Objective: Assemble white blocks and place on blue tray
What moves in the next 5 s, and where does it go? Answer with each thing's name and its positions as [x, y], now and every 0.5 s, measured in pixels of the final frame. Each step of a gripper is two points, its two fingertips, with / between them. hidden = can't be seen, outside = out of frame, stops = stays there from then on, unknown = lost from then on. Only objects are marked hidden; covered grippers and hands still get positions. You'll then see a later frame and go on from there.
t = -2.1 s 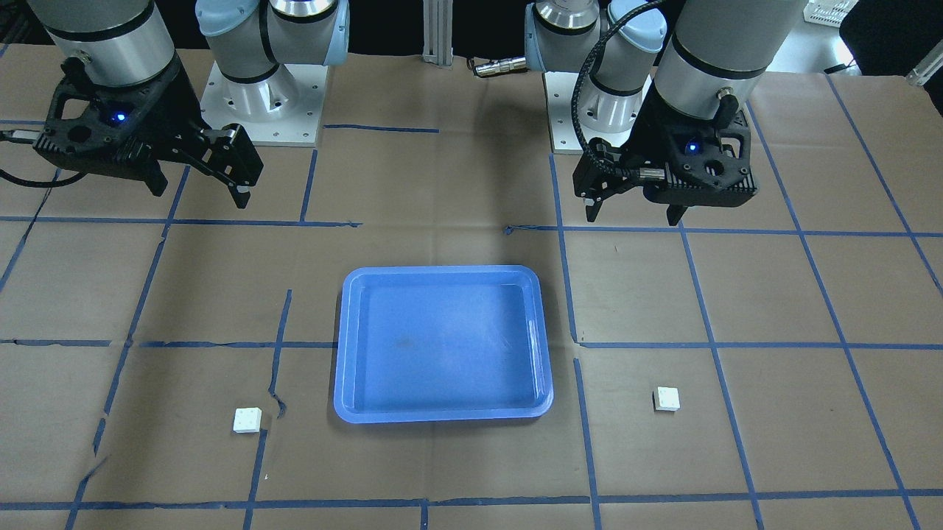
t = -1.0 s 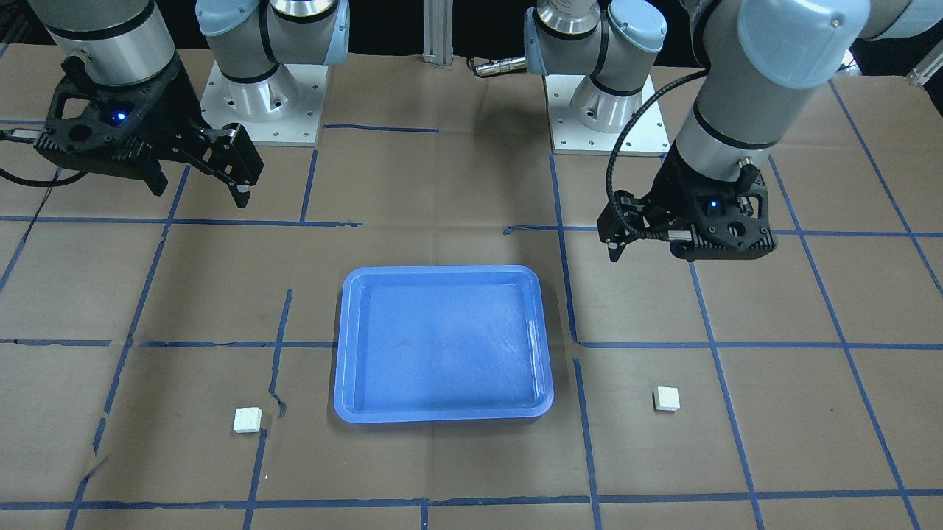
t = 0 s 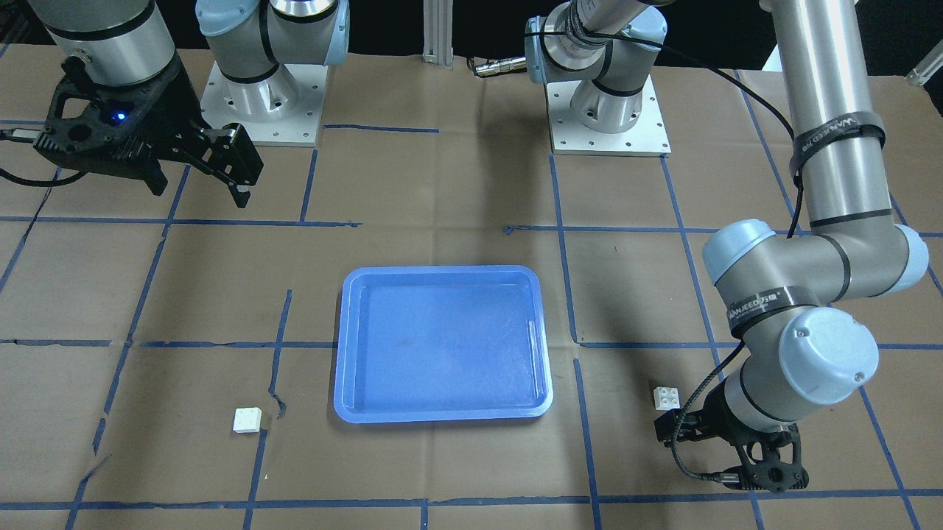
white block: [666, 399] hidden hidden hidden hidden hidden hidden hidden hidden [469, 332] [470, 334]
robot's left gripper: [726, 438]/[666, 439] [707, 422]/[652, 417] [697, 414]/[646, 407] [682, 409]/[652, 404] [680, 406]/[659, 403] [627, 396]/[605, 394] [519, 359]/[497, 358] [481, 344]/[460, 342] [478, 342]/[459, 332] [473, 344]/[463, 327] [469, 345]/[465, 326]
robot's right gripper: [245, 207]/[169, 195] [243, 207]/[167, 196] [239, 206]/[160, 201] [215, 206]/[133, 215] [167, 217]/[84, 248] [143, 246]/[67, 292] [149, 268]/[102, 330] [179, 316]/[160, 382] [212, 364]/[205, 427] [230, 373]/[228, 432] [238, 380]/[237, 438]

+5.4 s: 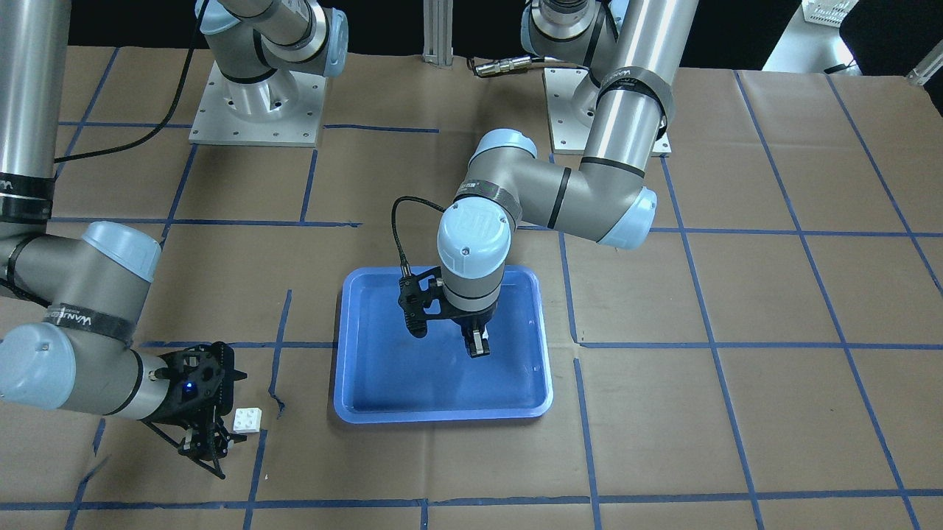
white block: [248, 420] [248, 419] [248, 419] [246, 418] [240, 419] [246, 411] [263, 393] [281, 375] [351, 355] [377, 346] [403, 337]
robot's left gripper: [470, 343]/[466, 324] [461, 339]/[457, 320] [451, 339]/[449, 321] [451, 345]/[448, 315] [451, 350]/[447, 310] [460, 354]/[450, 305] [514, 336]/[489, 286] [588, 304]/[541, 259] [646, 263]/[580, 232] [667, 224]/[595, 210] [675, 218]/[603, 208]
robot's right gripper: [245, 380]/[243, 437] [251, 381]/[250, 438] [251, 384]/[250, 439] [252, 400]/[252, 428] [248, 408]/[246, 430] [234, 405]/[231, 429] [238, 386]/[232, 411] [301, 358]/[295, 381] [358, 345]/[353, 366] [395, 333]/[392, 352] [417, 329]/[417, 347]

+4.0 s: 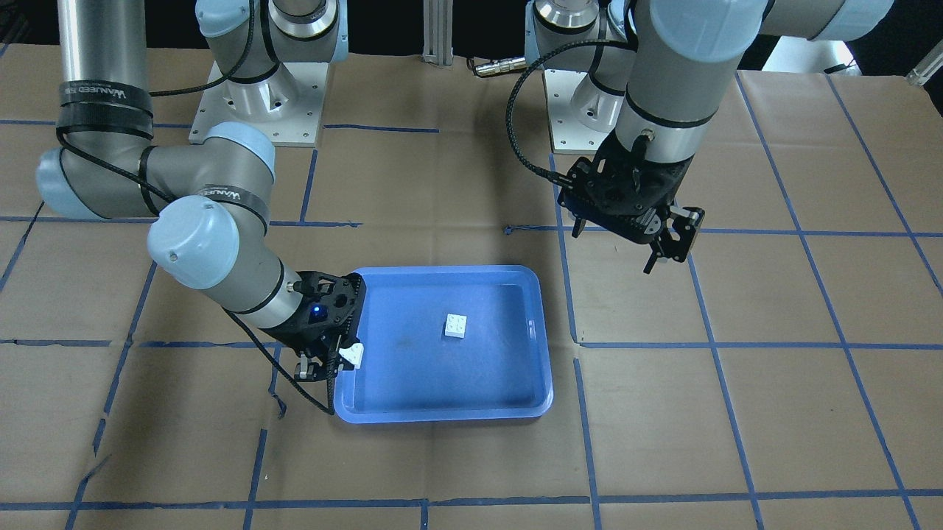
white block: [351, 355] [377, 346] [403, 337] [416, 331] [422, 329] [429, 327] [436, 326] stops
robot's left gripper: [646, 263]/[580, 232] [667, 224]/[595, 210] [675, 218]/[603, 208] [680, 213]/[607, 204] [681, 211]/[608, 202] [702, 209]/[628, 202] [699, 204]/[627, 197] [700, 197]/[628, 192] [691, 197]/[620, 194] [684, 198]/[615, 194] [685, 204]/[616, 201]
robot's right gripper: [358, 345]/[353, 366] [395, 333]/[392, 352] [417, 329]/[417, 347] [425, 325]/[423, 344] [435, 319]/[433, 338] stops

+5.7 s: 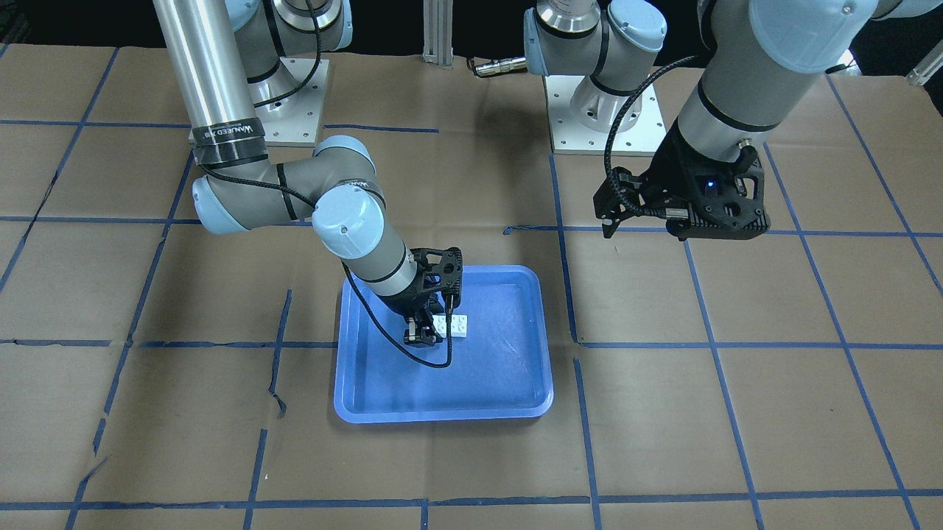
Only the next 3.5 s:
robot's left gripper: [674, 240]/[606, 237] [664, 245]/[598, 241] [666, 244]/[601, 241] [684, 223]/[619, 224] [704, 219]/[637, 224] [706, 225]/[638, 229] [716, 232]/[647, 238] [727, 238]/[658, 244]
robot's right gripper: [441, 313]/[439, 340] [441, 308]/[438, 344] [435, 298]/[427, 346] [398, 268]/[383, 319] [339, 254]/[297, 299] [284, 231]/[212, 254] [251, 198]/[171, 197] [250, 170]/[172, 165]

